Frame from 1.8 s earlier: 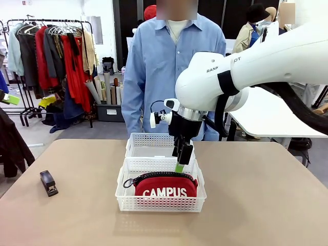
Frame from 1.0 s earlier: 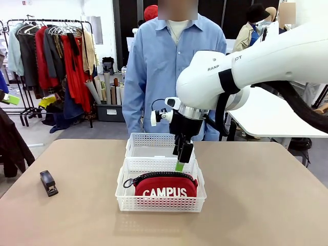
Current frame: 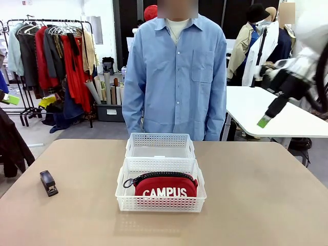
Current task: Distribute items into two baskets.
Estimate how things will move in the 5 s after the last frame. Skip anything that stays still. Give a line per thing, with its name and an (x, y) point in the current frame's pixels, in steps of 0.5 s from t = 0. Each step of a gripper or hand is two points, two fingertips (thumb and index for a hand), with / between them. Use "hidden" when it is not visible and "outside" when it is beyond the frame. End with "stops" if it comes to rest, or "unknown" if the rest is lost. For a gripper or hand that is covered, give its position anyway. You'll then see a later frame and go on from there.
hand on the left: outside outside outside (119, 134)/(107, 138) (97, 121)/(75, 125) (95, 130)/(72, 135) (92, 138)/(68, 146) (92, 141)/(69, 149) (95, 140)/(72, 147) (98, 138)/(75, 144) (101, 138)/(77, 144)
robot's left gripper: (18, 102)/(10, 101) (18, 102)/(10, 101) (18, 102)/(10, 101) (18, 102)/(10, 101) (18, 102)/(10, 101) (18, 102)/(10, 101) (18, 102)/(10, 101) (22, 104)/(15, 103) (35, 112)/(26, 112) (37, 122)/(22, 124) (45, 135)/(21, 139)
robot's right gripper: (263, 124)/(261, 125) (301, 112)/(297, 111) (322, 109)/(317, 107) (318, 106)/(314, 104) stops

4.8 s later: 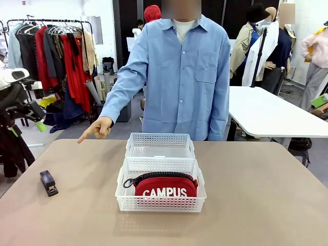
black stapler: (49, 183) (49, 183) (49, 183) (49, 183) (49, 183) (49, 183) (49, 183) (49, 183) (47, 184) (47, 184) (45, 175)
hand on the left: (101, 137)/(78, 142) (100, 139)/(76, 145) (98, 141)/(75, 148) (98, 141)/(75, 149) (100, 140)/(77, 148) (101, 140)/(78, 148) (101, 140)/(78, 148) (100, 140)/(78, 148) (102, 139)/(80, 146) (111, 132)/(100, 137) (127, 136)/(125, 140)
robot's left gripper: (43, 131)/(21, 134) (48, 141)/(23, 146) (53, 152)/(27, 159) (58, 161)/(32, 169) (58, 170)/(33, 177) (59, 176)/(34, 184) (59, 179)/(34, 187) (57, 183)/(37, 189) (53, 184)/(43, 187) (53, 184)/(43, 187) (53, 179)/(44, 181)

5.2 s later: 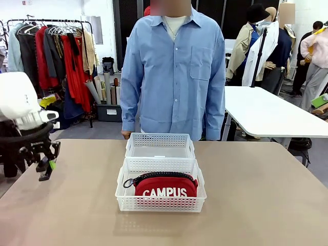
black stapler: (45, 169) (40, 148) (37, 131) (37, 132) (38, 133) (38, 133) (38, 133) (38, 133) (39, 133) (48, 133) (66, 131)
hand on the left: (131, 141)/(129, 146) (129, 141)/(126, 146) (128, 141)/(125, 146) (128, 142)/(125, 147) (129, 142)/(126, 147) (153, 121)/(150, 130) (166, 111)/(161, 123) stops
robot's left gripper: (53, 169)/(43, 171) (48, 140)/(39, 141) (45, 133)/(38, 132) (44, 135)/(39, 134) (44, 136)/(39, 135) (44, 136)/(39, 135) (44, 136)/(39, 135) (44, 136)/(39, 135) (44, 136)/(40, 135) (51, 137)/(47, 135) (71, 134)/(67, 133)

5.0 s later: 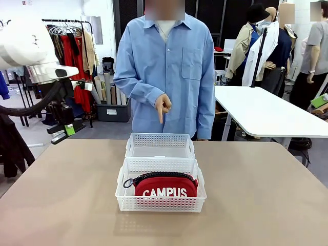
black stapler: (66, 131) (88, 126) (107, 125) (123, 124) (138, 125) (149, 126) (157, 133) (160, 140) (160, 146) (160, 151) (160, 154)
hand on the left: (167, 111)/(161, 124) (170, 111)/(163, 124) (172, 112)/(165, 124) (172, 112)/(165, 125) (172, 112)/(165, 125) (172, 112)/(165, 125) (171, 113)/(165, 125) (168, 113)/(162, 126) (162, 121)/(157, 131) (155, 130)/(151, 137) (151, 135)/(148, 141)
robot's left gripper: (71, 134)/(67, 133) (92, 130)/(89, 128) (111, 129)/(109, 126) (126, 129)/(125, 126) (140, 130)/(139, 127) (152, 130)/(151, 127) (159, 137)/(158, 133) (162, 146)/(161, 142) (161, 153)/(161, 149) (161, 160)/(161, 156) (161, 161)/(161, 157)

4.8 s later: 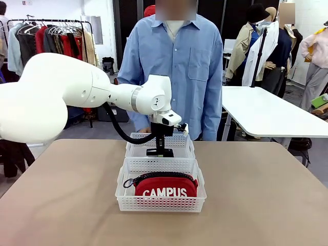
robot's left gripper: (161, 161)/(161, 157) (161, 161)/(161, 158) (162, 160)/(162, 156) (162, 159)/(162, 155) (162, 158)/(162, 150) (161, 155)/(161, 147) (160, 153)/(160, 145) (160, 154)/(160, 146) (160, 154)/(160, 146) (160, 154)/(160, 146) (152, 142)/(150, 133)

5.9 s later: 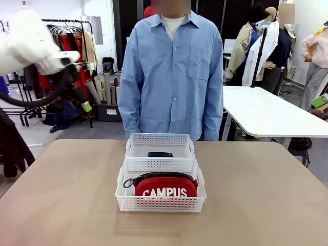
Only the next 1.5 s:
robot's left gripper: (90, 111)/(80, 108) (64, 102)/(52, 104) (51, 96)/(40, 99) (51, 96)/(40, 99)

